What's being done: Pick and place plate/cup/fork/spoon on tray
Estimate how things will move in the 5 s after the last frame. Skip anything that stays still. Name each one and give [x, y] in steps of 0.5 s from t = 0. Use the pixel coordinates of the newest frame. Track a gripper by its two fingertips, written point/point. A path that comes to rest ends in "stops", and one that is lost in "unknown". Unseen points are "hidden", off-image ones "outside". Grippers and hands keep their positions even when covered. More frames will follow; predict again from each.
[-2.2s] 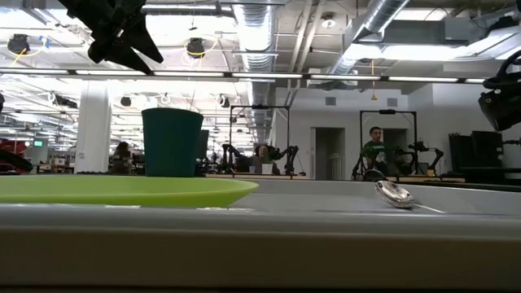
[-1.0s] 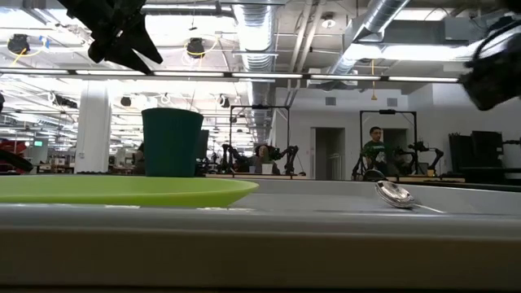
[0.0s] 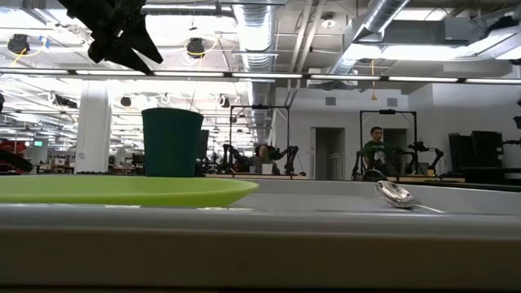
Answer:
fork with peach handle: hidden hidden hidden [392, 176] [400, 191] [403, 192] [416, 201] [423, 206] [423, 206] [423, 206] [419, 205]
robot's left gripper: [151, 72]/[161, 62] [151, 72]/[161, 62] [151, 72]/[161, 62] [151, 72]/[162, 62] [151, 72]/[162, 61] [151, 72]/[162, 62] [151, 72]/[162, 62] [151, 72]/[162, 62] [151, 72]/[161, 62] [149, 83]/[160, 74] [150, 83]/[161, 72]
robot's right gripper: outside outside [366, 101]/[368, 102] [344, 161]/[349, 163] [357, 179]/[366, 183] [358, 180]/[371, 186] [356, 180]/[370, 185] [334, 160]/[365, 174] [285, 154]/[299, 162] [294, 178]/[307, 183] [299, 183]/[312, 188]

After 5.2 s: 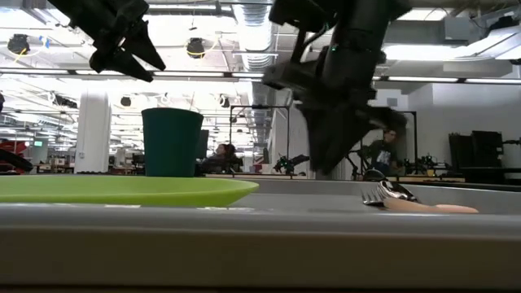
fork with peach handle: [417, 205] [417, 205] [417, 205] [416, 205] [409, 205] [405, 204] stops
robot's left gripper: [153, 80]/[164, 69] [153, 79]/[164, 68] [153, 80]/[164, 69] [154, 79]/[165, 68] [154, 79]/[165, 68] [153, 79]/[165, 68] [155, 78]/[166, 66] [166, 43]/[175, 29] [177, 10]/outside [147, 44]/[142, 24] [148, 80]/[141, 59]
robot's right gripper: [308, 172]/[320, 176] [380, 170]/[385, 168] [387, 182]/[389, 181] [378, 183]/[380, 183] [379, 186]/[381, 185] [368, 188]/[370, 188] [347, 161]/[349, 162] outside [369, 37]/[370, 39] [360, 64]/[360, 65] [364, 78]/[364, 80]

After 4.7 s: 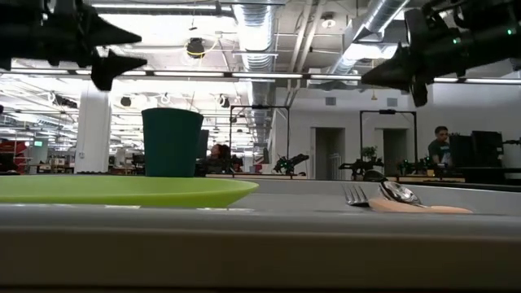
robot's left gripper: [145, 57]/[141, 37] [145, 50]/[131, 25] [146, 61]/[135, 38] [148, 88]/[143, 71] stops
robot's right gripper: [360, 75]/[361, 77] [363, 40]/[363, 42] [403, 34]/[403, 35] [401, 75]/[400, 77] [400, 79]/[400, 81] stops

